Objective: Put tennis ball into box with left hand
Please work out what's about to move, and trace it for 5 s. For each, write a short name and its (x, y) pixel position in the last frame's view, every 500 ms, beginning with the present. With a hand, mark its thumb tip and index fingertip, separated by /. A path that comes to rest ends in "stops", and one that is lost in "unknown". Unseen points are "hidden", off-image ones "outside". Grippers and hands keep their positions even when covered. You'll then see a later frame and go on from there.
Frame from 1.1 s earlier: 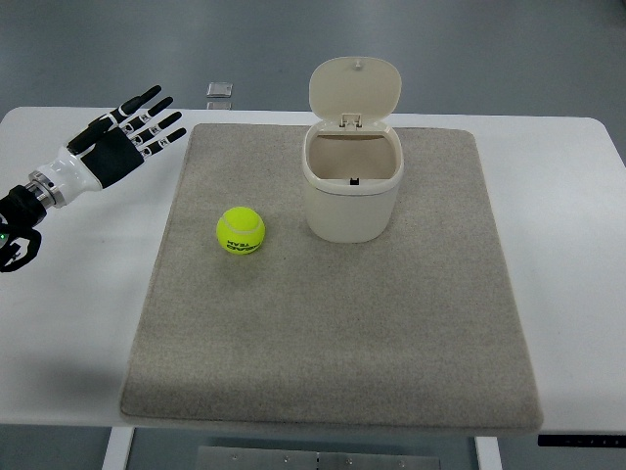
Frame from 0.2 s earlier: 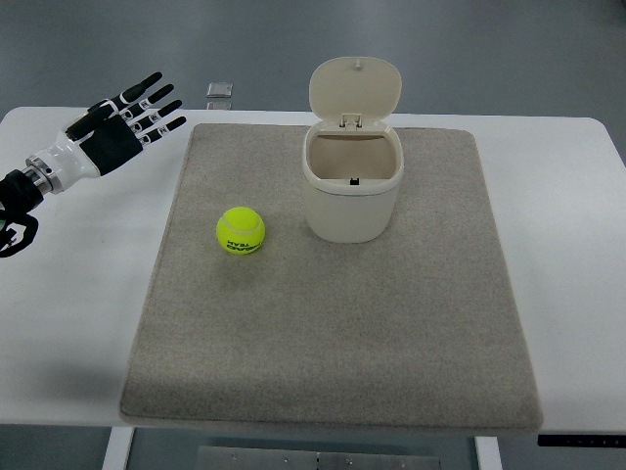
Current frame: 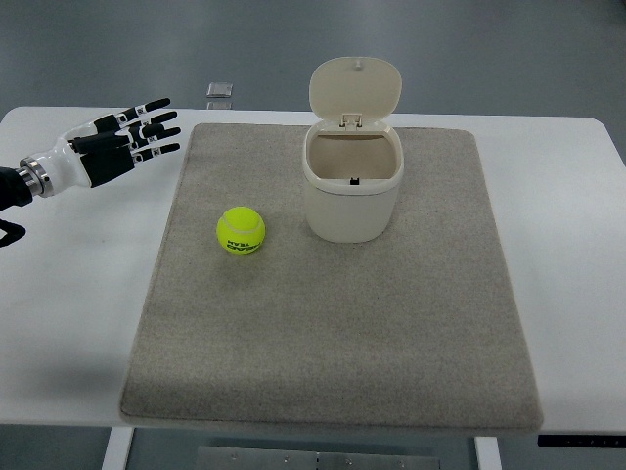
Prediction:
yellow tennis ball: (241, 230) (241, 230) (241, 230) (241, 230) (241, 230) (239, 232) (230, 214) (259, 181) (321, 148) (343, 147) (363, 175)
left robot hand: (162, 128)/(169, 101) (162, 160)/(175, 92) (179, 209)/(215, 132) (196, 234)/(247, 171) (212, 254)/(275, 203) (220, 254)/(271, 216) (215, 237)/(257, 206) (243, 204)/(289, 172) (302, 170)/(353, 139) (320, 163)/(378, 126) (295, 164)/(358, 92)

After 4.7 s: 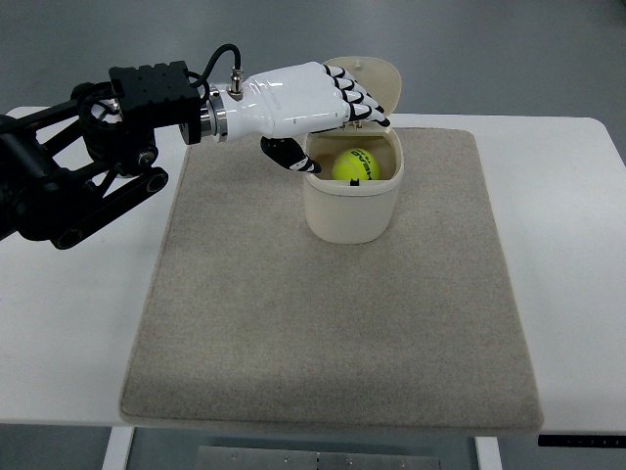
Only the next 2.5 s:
yellow tennis ball: (356, 171) (367, 178) stops
left robot hand: (320, 170)/(389, 124) (281, 161)/(340, 74) (223, 85)/(222, 22) (185, 53)/(180, 6) (185, 58)/(184, 16) (192, 66)/(191, 26)

